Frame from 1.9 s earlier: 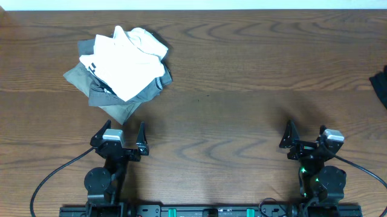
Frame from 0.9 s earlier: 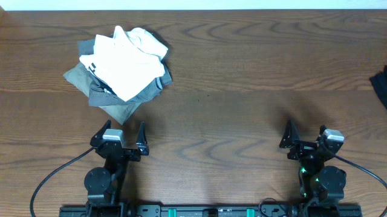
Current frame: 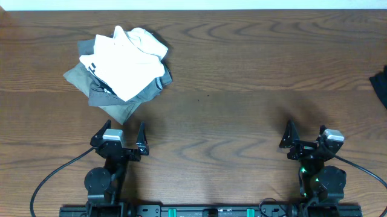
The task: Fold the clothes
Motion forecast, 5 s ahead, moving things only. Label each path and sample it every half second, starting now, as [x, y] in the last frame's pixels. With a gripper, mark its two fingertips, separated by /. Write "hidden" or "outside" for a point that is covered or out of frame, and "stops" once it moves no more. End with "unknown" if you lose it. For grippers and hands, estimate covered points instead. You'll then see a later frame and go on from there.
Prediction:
black t-shirt: [381, 86] [381, 86] [381, 86] hidden hidden [381, 86] [381, 86] [381, 86] [381, 90] [375, 102] [314, 88]
robot's left gripper: [110, 122]/[141, 123] [118, 121]/[148, 125] [117, 115]/[147, 118] [117, 96]/[148, 93] [119, 93]/[149, 92] [118, 91]/[149, 90] [118, 90]/[149, 89] [119, 90]/[149, 89] [119, 91]/[149, 89] [119, 93]/[149, 91] [119, 97]/[149, 95]
robot's right gripper: [290, 120]/[319, 126] [286, 119]/[314, 122] [287, 110]/[317, 111] [280, 87]/[310, 94] [326, 60]/[351, 73] outside outside outside outside [367, 89]/[367, 89] [278, 70]/[278, 70]

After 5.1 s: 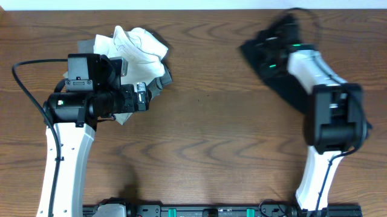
black t-shirt: [299, 83] [265, 82] [259, 83] [259, 83] [262, 100] [262, 100] [262, 100] [260, 100] [250, 98] stops
robot's left gripper: [119, 97]/[149, 95] [124, 92]/[154, 91] [166, 80]/[191, 86] [170, 79]/[197, 85] [171, 79]/[197, 85] [187, 83]/[208, 88] [193, 80]/[207, 83] [202, 70]/[202, 70] [196, 55]/[197, 55] [208, 59]/[209, 59] [202, 68]/[203, 68]
robot's right gripper: [259, 74]/[259, 74] [232, 85]/[232, 85] [280, 62]/[284, 63] [239, 71]/[244, 71] [231, 107]/[234, 105] [247, 93]/[259, 92] [277, 87]/[287, 90] [300, 88]/[312, 94] [305, 83]/[315, 90] [239, 69]/[247, 67] [229, 66]/[229, 66]

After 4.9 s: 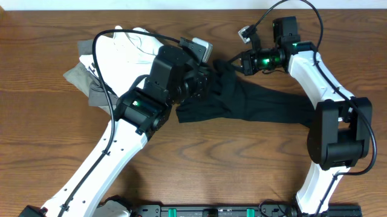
black t-shirt: [248, 99] [248, 99] [248, 99] [252, 96] [248, 96] [246, 95] [245, 96] [236, 94] [232, 94] stops
robot's left gripper: [207, 68]/[208, 68] [195, 66]/[196, 66] [201, 70]/[202, 70] [179, 69]/[197, 74] [199, 67]/[219, 77] [217, 72]/[222, 75] [212, 65]/[213, 66] [193, 48]/[194, 48] [189, 47]/[190, 47] stops
robot's right gripper: [227, 65]/[227, 65] [230, 66]/[235, 62] [224, 68]/[224, 68] [245, 56]/[245, 56] [230, 59]/[230, 59] [223, 57]/[223, 57] [259, 55]/[269, 53] [283, 78]/[300, 82] [296, 94]/[313, 102] [296, 97]/[310, 104] [297, 103]/[297, 103]

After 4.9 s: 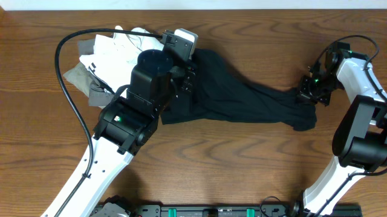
black t-shirt: [229, 95] [248, 97] [268, 100] [276, 101] [275, 100] [272, 103] [264, 127] [246, 116] [240, 113] stops
robot's left gripper: [188, 49]/[189, 50] [188, 51]/[189, 52] [195, 53]/[195, 54] [187, 52]/[188, 52] [170, 44]/[171, 45] [172, 63]/[173, 64] [169, 62]/[170, 63] [190, 20]/[190, 20] [194, 23]/[206, 30] [171, 20]/[198, 34] [165, 21]/[194, 35]
robot's right gripper: [296, 102]/[296, 102] [351, 66]/[351, 66] outside outside outside outside outside outside [349, 49]/[359, 56] [296, 83]/[308, 88] [295, 92]/[300, 94]

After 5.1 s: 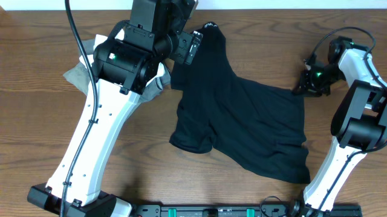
black t-shirt: [239, 113] [246, 107] [272, 93] [270, 94] stops
robot's left gripper: [165, 21]/[194, 35] [164, 22]/[194, 36] [164, 22]/[194, 36] [160, 30]/[194, 46] [157, 43]/[190, 60] [153, 56]/[186, 73] [151, 63]/[183, 79] [149, 80]/[181, 94] [158, 110]/[186, 120] [162, 118]/[189, 127] [162, 117]/[189, 127]
robot's right gripper: [294, 94]/[298, 95] [320, 71]/[320, 71] [377, 51]/[377, 51] outside [372, 75]/[381, 84] [318, 88]/[328, 95] [321, 63]/[339, 68] [294, 124]/[315, 134] [292, 150]/[312, 170] [311, 152]/[324, 173] [333, 163]/[333, 163]

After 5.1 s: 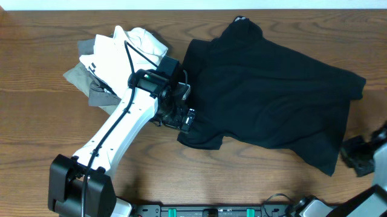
black t-shirt: [268, 95] [268, 95] [268, 95] [269, 95] [273, 93] [273, 92] [273, 92] [273, 93] [265, 101] [260, 104] [266, 98]
robot's left gripper: [162, 118]/[189, 127] [163, 116]/[190, 125] [163, 115]/[191, 124] [164, 115]/[191, 124] [173, 120]/[199, 127] [199, 144]/[223, 148] [200, 142]/[217, 138] [211, 147]/[211, 147] [190, 148]/[191, 148] [189, 134]/[190, 134] [191, 108]/[192, 108]
robot's right gripper: [344, 160]/[344, 160] [329, 157]/[336, 172] [322, 163]/[329, 177] [328, 170]/[328, 170] [370, 151]/[370, 151] [367, 148]/[367, 148] [364, 146]/[364, 146] [363, 145]/[363, 145] [356, 137]/[356, 137] [361, 129]/[361, 129] [352, 110]/[352, 110]

